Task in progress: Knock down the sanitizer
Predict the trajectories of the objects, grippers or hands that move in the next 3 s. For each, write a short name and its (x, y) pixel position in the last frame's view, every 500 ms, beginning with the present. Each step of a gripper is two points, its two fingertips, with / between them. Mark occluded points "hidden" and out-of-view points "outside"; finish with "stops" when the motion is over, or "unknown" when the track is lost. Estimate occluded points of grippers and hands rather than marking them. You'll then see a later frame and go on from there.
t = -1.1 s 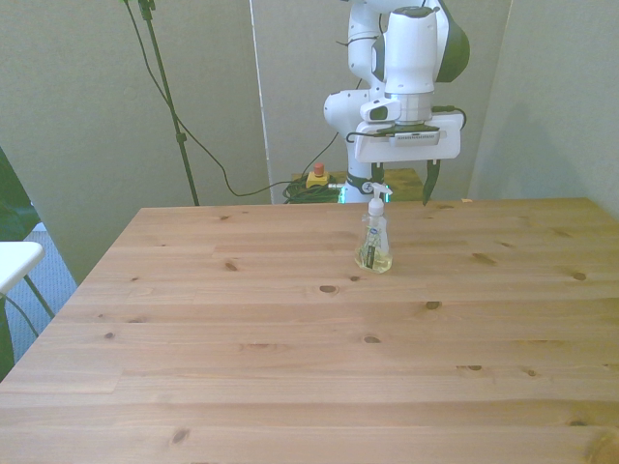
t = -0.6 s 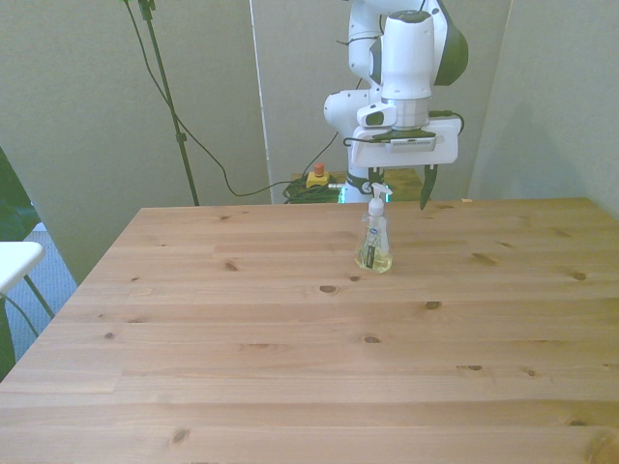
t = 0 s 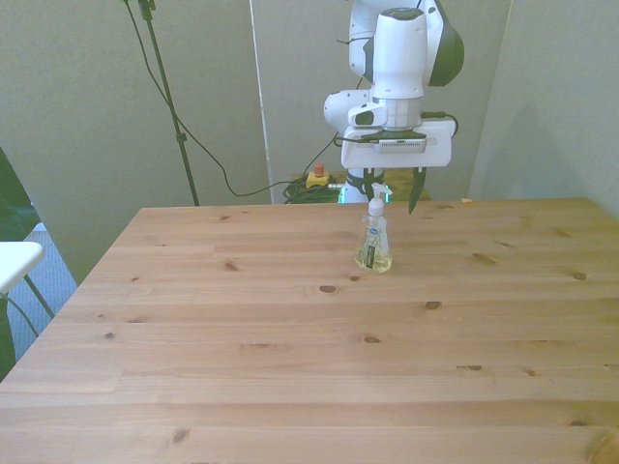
clear sanitizer pump bottle: (374, 238) (374, 238) (374, 238) (368, 252) (351, 300) stops
robot gripper: (372, 215)/(409, 215) (381, 221)/(399, 220) (389, 226)/(392, 226) (377, 232)/(380, 232) (348, 238)/(351, 238) (342, 243)/(345, 243) (353, 236)/(356, 236)

